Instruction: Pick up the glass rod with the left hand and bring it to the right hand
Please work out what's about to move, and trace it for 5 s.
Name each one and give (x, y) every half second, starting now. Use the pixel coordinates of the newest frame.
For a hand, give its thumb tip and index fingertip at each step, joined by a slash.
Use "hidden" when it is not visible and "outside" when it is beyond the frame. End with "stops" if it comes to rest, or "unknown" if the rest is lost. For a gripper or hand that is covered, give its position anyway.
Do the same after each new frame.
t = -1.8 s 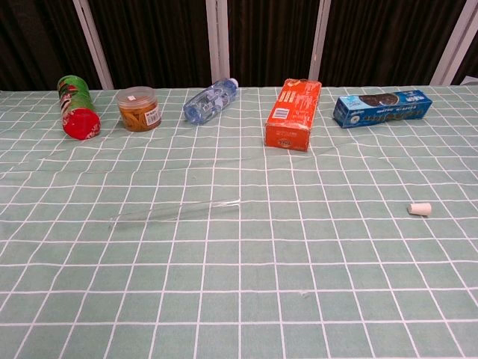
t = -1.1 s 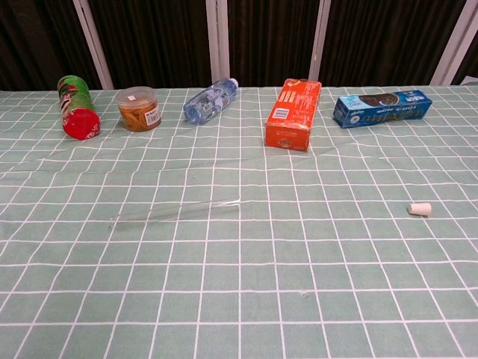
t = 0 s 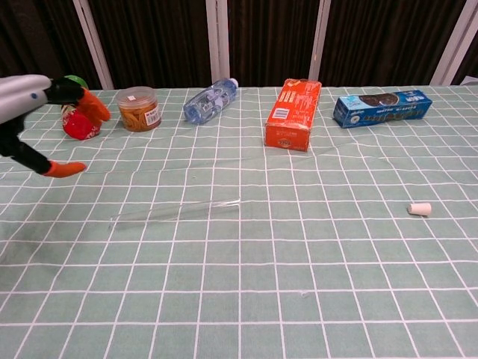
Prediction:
clear glass test tube: (176, 212) (176, 212) (176, 212) (176, 212) (170, 209) (158, 194) (146, 171) (141, 143) (135, 117) (128, 107) (128, 107)
left robot hand: (85, 166)/(108, 118) (160, 197)/(171, 165) (169, 218)/(173, 193) (163, 224)/(165, 204) (161, 226)/(160, 209) (148, 209)/(148, 192) (131, 185)/(135, 168) (124, 158)/(130, 140) (117, 134)/(124, 116) (111, 125)/(116, 106) (111, 125)/(116, 106)
right robot hand: outside outside outside outside outside outside outside outside outside (459, 213)/(444, 180) (439, 216)/(429, 190)

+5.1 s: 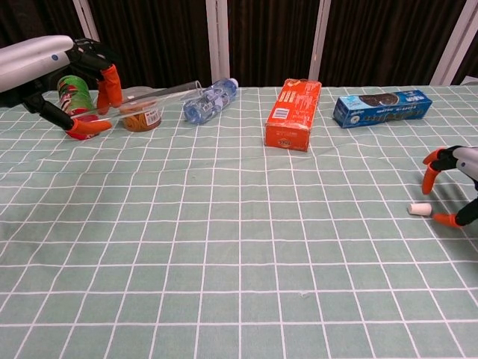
clear glass test tube: (128, 107) (131, 107) (130, 109) (131, 110) (143, 107) (188, 111) (224, 105) (235, 104) (242, 105) (250, 111) (252, 112)
small white stopper: (420, 209) (420, 209) (420, 209) (420, 208) (425, 179) (435, 110) (418, 63) (376, 55) (352, 62) (344, 59) (337, 63)
left robot hand: (111, 125)/(116, 105) (114, 125)/(120, 107) (113, 126)/(119, 108) (114, 128)/(119, 109) (127, 126)/(132, 107) (171, 131)/(174, 113) (207, 128)/(208, 110) (218, 126)/(218, 109) (225, 129)/(225, 111) (233, 133)/(232, 115) (236, 135)/(236, 118)
right robot hand: (434, 217)/(426, 192) (423, 217)/(419, 197) (423, 217)/(421, 200) (422, 215)/(422, 201) (426, 186)/(427, 173) (437, 118)/(438, 102) (421, 71)/(420, 54) (380, 64)/(377, 45) (357, 70)/(353, 53) (348, 67)/(345, 49) (342, 72)/(338, 54)

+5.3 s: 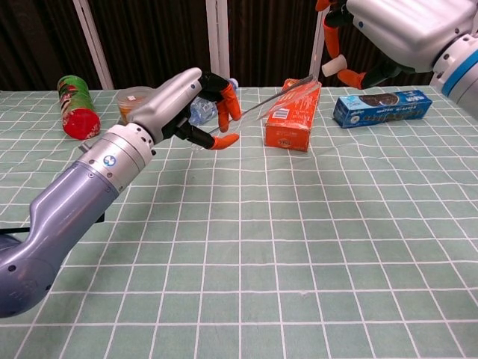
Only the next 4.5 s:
clear glass test tube: (253, 113) (252, 113) (256, 112) (261, 113) (264, 113) (268, 113) (270, 112) (270, 113) (239, 141) (238, 198)
small white stopper: (334, 66) (335, 67) (334, 70) (333, 71) (333, 72) (332, 74) (332, 76) (333, 79) (249, 127) (239, 158)
left robot hand: (238, 136)/(238, 119) (238, 136)/(238, 119) (241, 135)/(240, 118) (245, 136)/(243, 119) (248, 136)/(246, 119) (251, 136)/(249, 119) (253, 136)/(251, 118) (252, 135)/(250, 117) (231, 150)/(231, 131) (218, 153)/(223, 147)
right robot hand: (338, 74)/(335, 57) (339, 76)/(336, 58) (338, 79)/(335, 61) (337, 80)/(334, 62) (336, 81)/(333, 63) (335, 82)/(332, 65) (337, 84)/(327, 59) (343, 86)/(317, 43) (366, 79)/(340, 33) (380, 75)/(354, 28)

